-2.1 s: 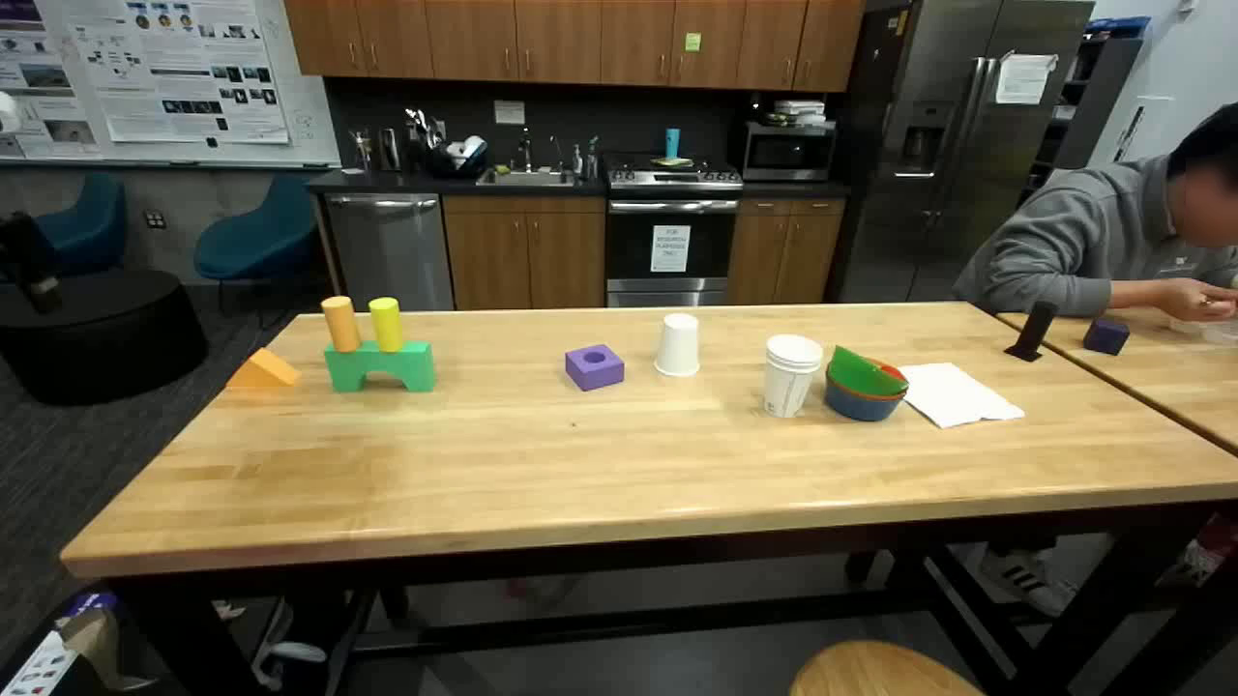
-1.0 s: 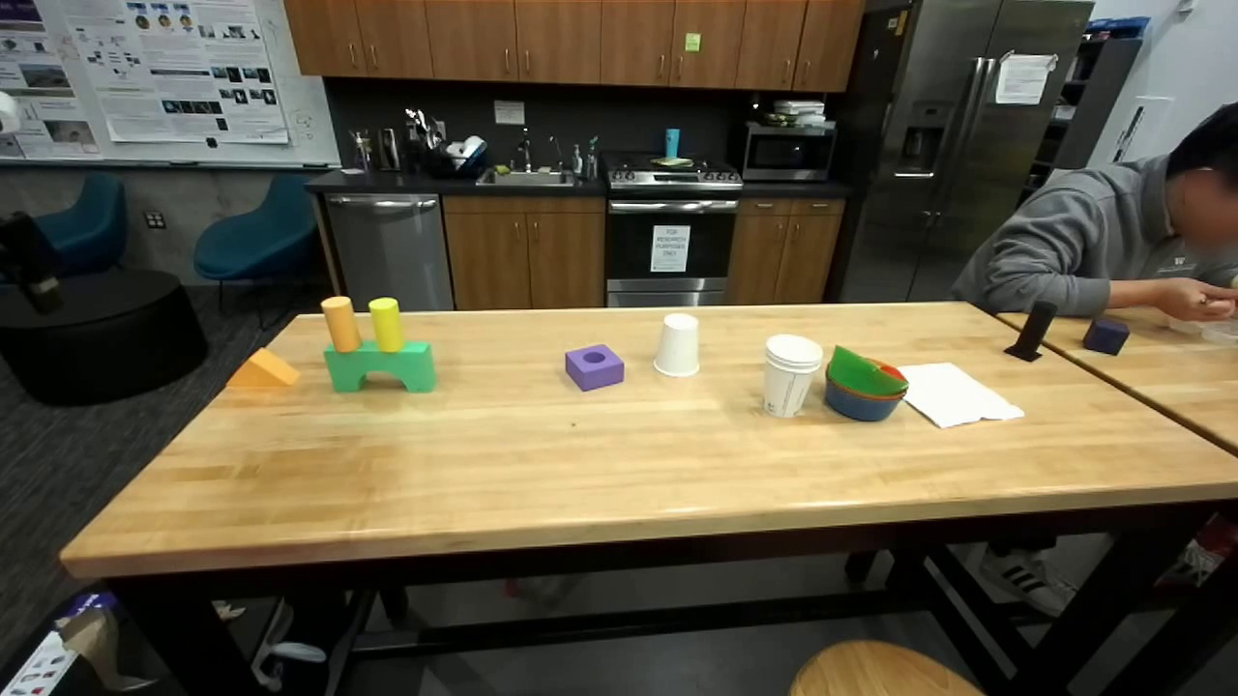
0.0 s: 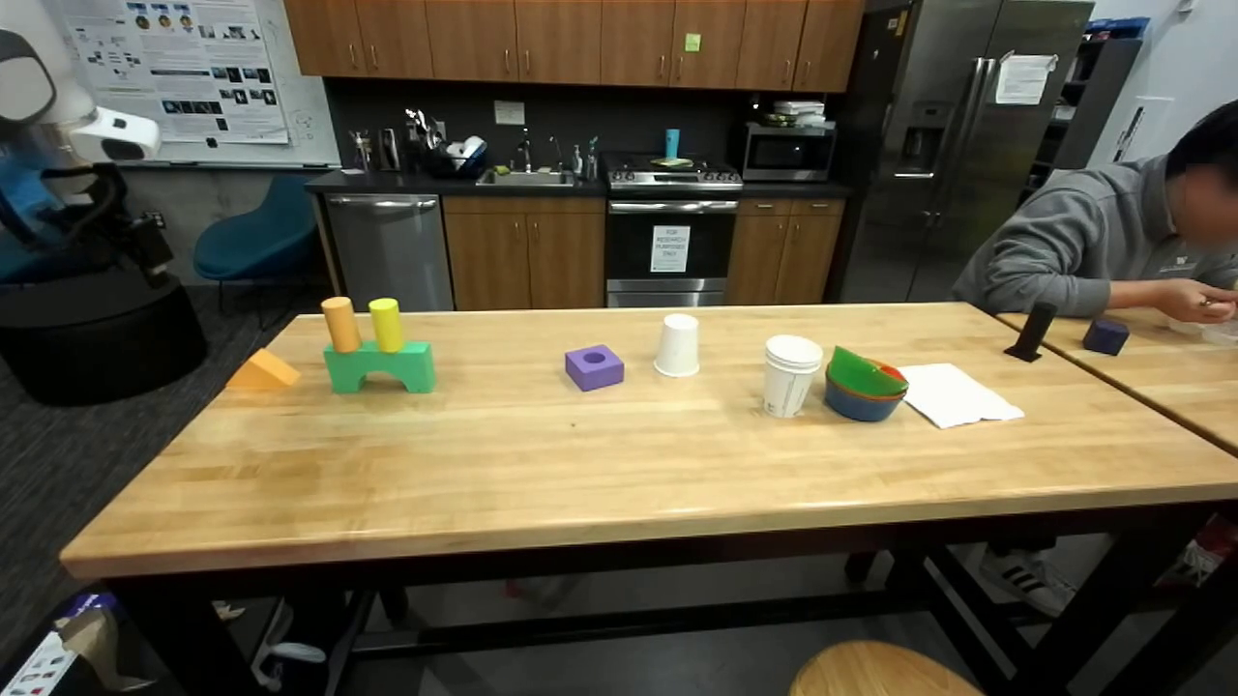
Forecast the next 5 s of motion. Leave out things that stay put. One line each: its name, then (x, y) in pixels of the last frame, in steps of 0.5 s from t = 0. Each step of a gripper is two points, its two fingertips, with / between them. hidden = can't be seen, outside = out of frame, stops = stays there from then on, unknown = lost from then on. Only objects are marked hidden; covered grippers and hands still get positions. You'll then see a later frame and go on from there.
gripper: (162, 287)/(109, 265) (172, 272)/(133, 246) (177, 262)/(152, 232) (180, 272)/(167, 240) (176, 279)/(164, 247) (175, 292)/(165, 259) (175, 301)/(167, 268) (176, 310)/(168, 276) (186, 323)/(178, 287) (189, 334)/(180, 298) (182, 338)/(174, 301)

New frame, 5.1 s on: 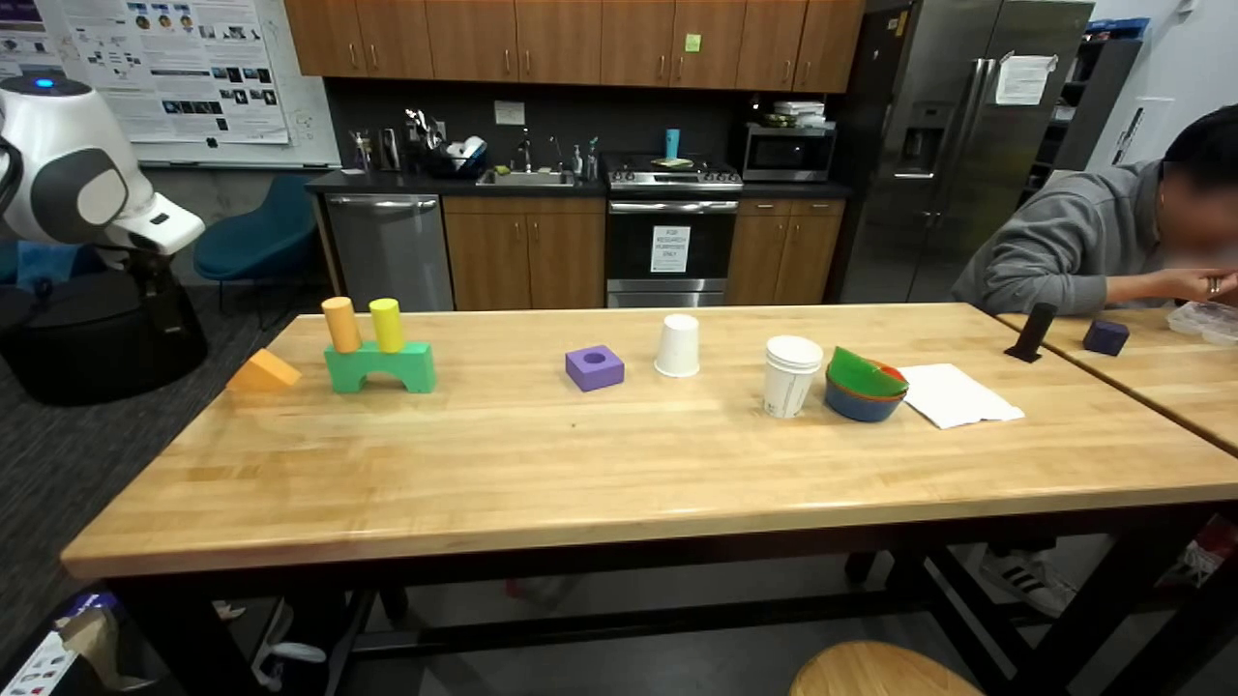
gripper: (182, 338)/(174, 301) (182, 340)/(175, 303) (183, 340)/(175, 303) (197, 355)/(192, 319) (210, 368)/(210, 332) (218, 367)/(219, 330) (221, 364)/(225, 329) (226, 356)/(230, 324) (229, 360)/(234, 328) (228, 366)/(237, 334) (226, 371)/(236, 339)

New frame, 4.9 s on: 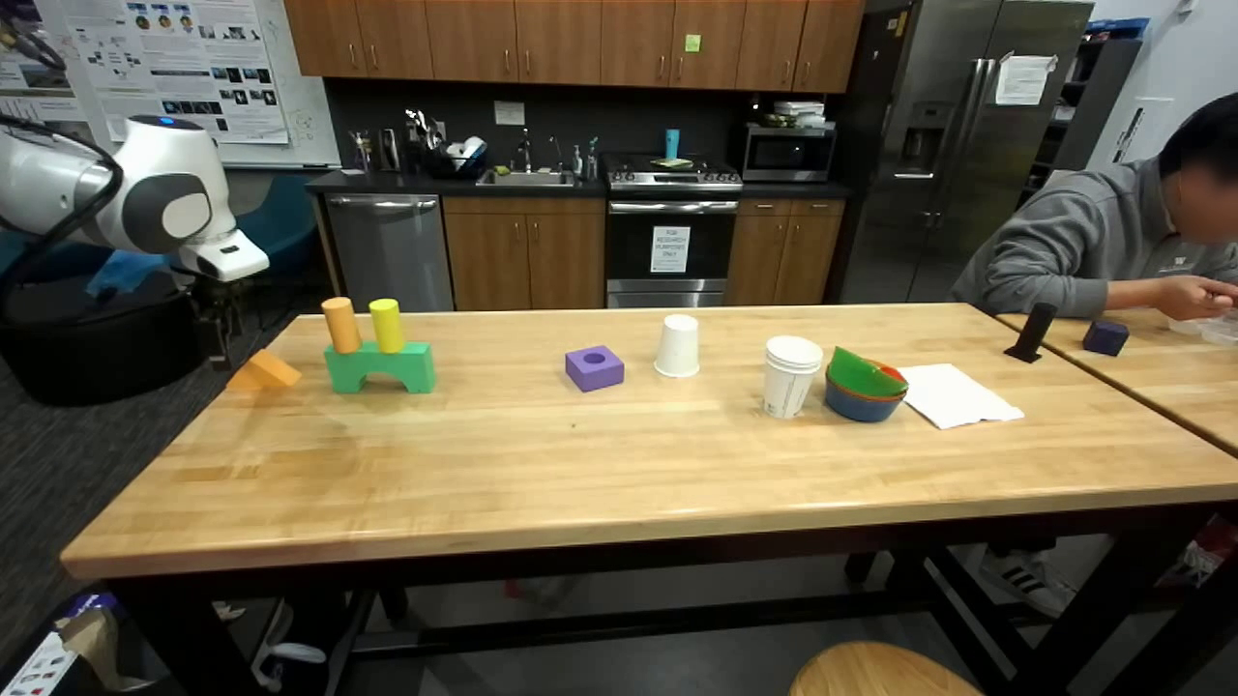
gripper: (226, 370)/(236, 338) (223, 374)/(237, 341) (226, 382)/(242, 347) (250, 379)/(261, 346) (242, 362)/(252, 331) (240, 359)/(249, 330) (239, 362)/(249, 332) (240, 367)/(251, 337) (241, 373)/(253, 343) stops

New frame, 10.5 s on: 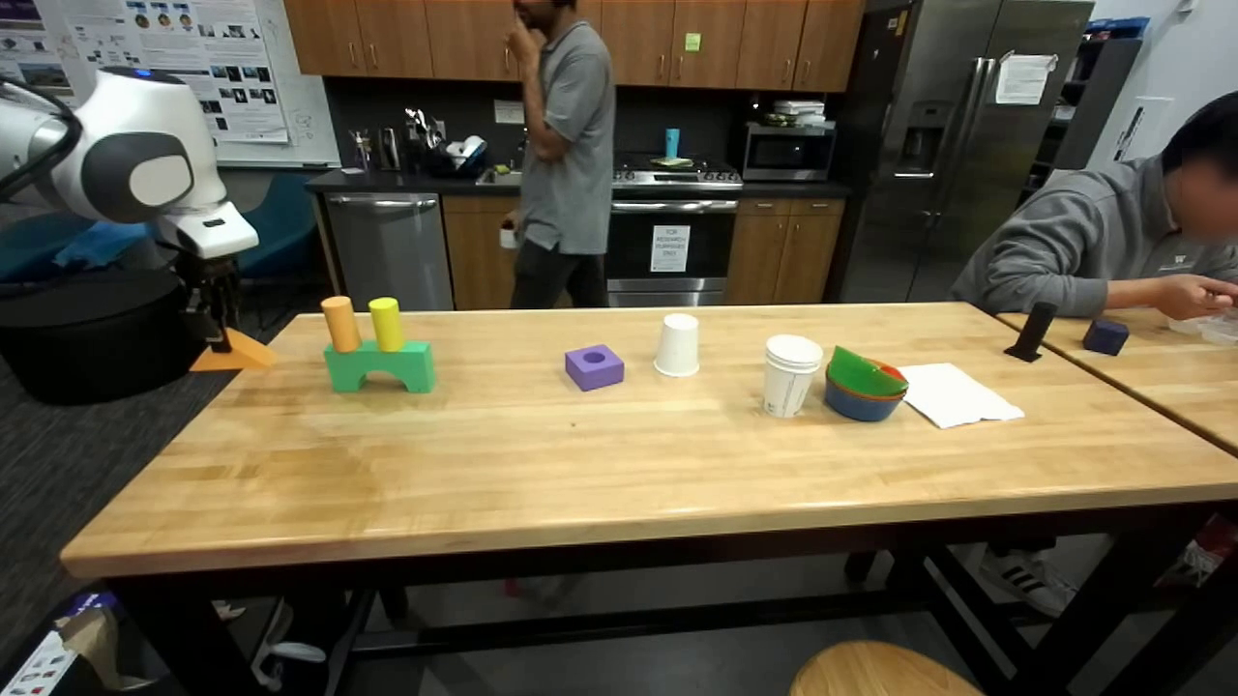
orange triangular block: (232, 354) (215, 332) (246, 319) (244, 299) (242, 279) (253, 276) (268, 281) (299, 284) (315, 280) (308, 279) (301, 279)
gripper: (225, 352)/(233, 337) (207, 327)/(215, 312) (238, 316)/(245, 300) (246, 302)/(252, 286) (233, 275)/(239, 260) (243, 268)/(250, 253) (259, 276)/(266, 260) (297, 286)/(305, 270) (305, 268)/(312, 252) (301, 259)/(308, 243) (294, 273)/(302, 258)

